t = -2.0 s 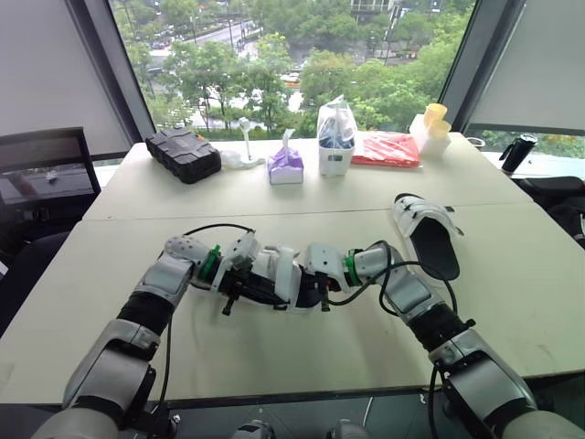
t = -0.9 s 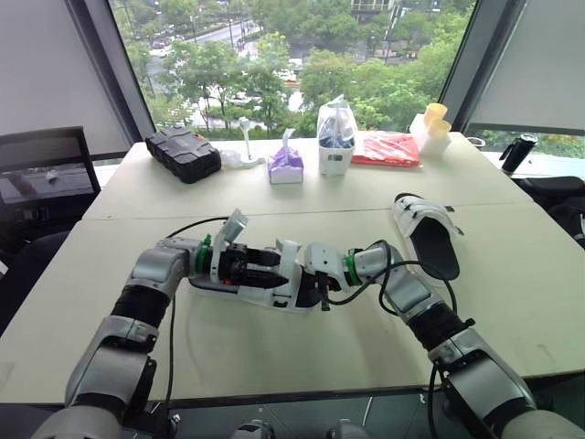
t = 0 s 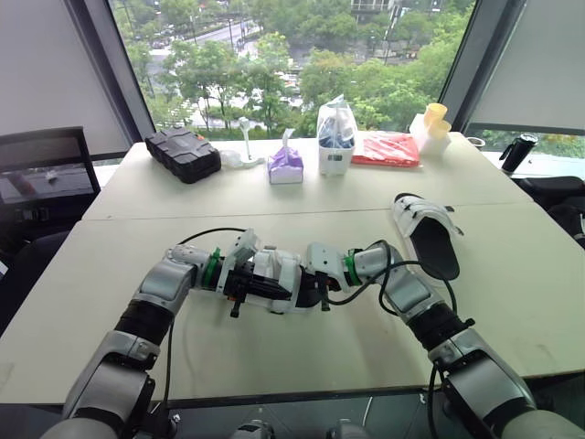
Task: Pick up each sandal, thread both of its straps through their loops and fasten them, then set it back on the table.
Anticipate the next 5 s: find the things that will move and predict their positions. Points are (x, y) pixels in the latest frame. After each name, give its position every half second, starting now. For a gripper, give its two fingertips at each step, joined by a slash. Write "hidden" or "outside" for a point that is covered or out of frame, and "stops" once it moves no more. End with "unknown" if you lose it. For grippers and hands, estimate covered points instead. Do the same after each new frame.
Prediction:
left gripper: (292, 294)/(291, 297) (280, 267)/(282, 298) (268, 298)/(269, 336) (269, 320)/(268, 346) (270, 342)/(268, 356) (273, 353)/(270, 357) (287, 309)/(285, 314) (295, 267)/(298, 274) (286, 243)/(299, 255) (280, 229)/(297, 244) (284, 241)/(298, 262)

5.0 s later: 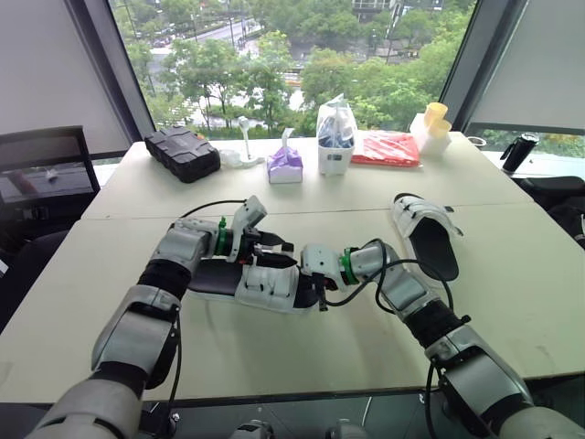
white sandal with black insole: (254, 283) (254, 283) (255, 282) (256, 280) (256, 280) (256, 280) (256, 280) (256, 280) (258, 279) (263, 275) (256, 255)
left gripper: (284, 241)/(298, 262) (297, 241)/(297, 244) (299, 230)/(299, 234) (295, 230)/(295, 233) (286, 237)/(291, 247) (275, 225)/(288, 249) (248, 221)/(261, 250) (241, 220)/(247, 259) (265, 238)/(261, 272) (281, 249)/(276, 267) (277, 231)/(276, 239)
right gripper: (285, 279)/(285, 283) (285, 279)/(285, 283) (286, 278)/(286, 282) (287, 277)/(287, 281) (288, 277)/(288, 281) (287, 277)/(287, 281) (288, 277)/(288, 281) (317, 273)/(317, 276) (337, 255)/(337, 259) (345, 247)/(345, 251) (342, 250)/(342, 254)

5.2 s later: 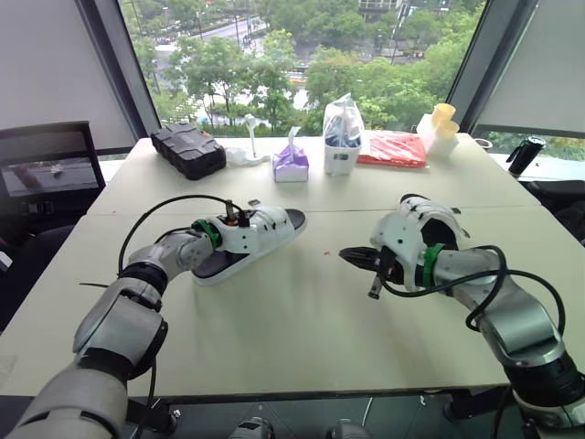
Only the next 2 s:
white sandal with black insole: (250, 242) (258, 236) (266, 229) stops
left gripper: (271, 219)/(273, 226) (273, 212)/(275, 218) (275, 204)/(277, 211) (269, 205)/(278, 217) (261, 207)/(279, 226)

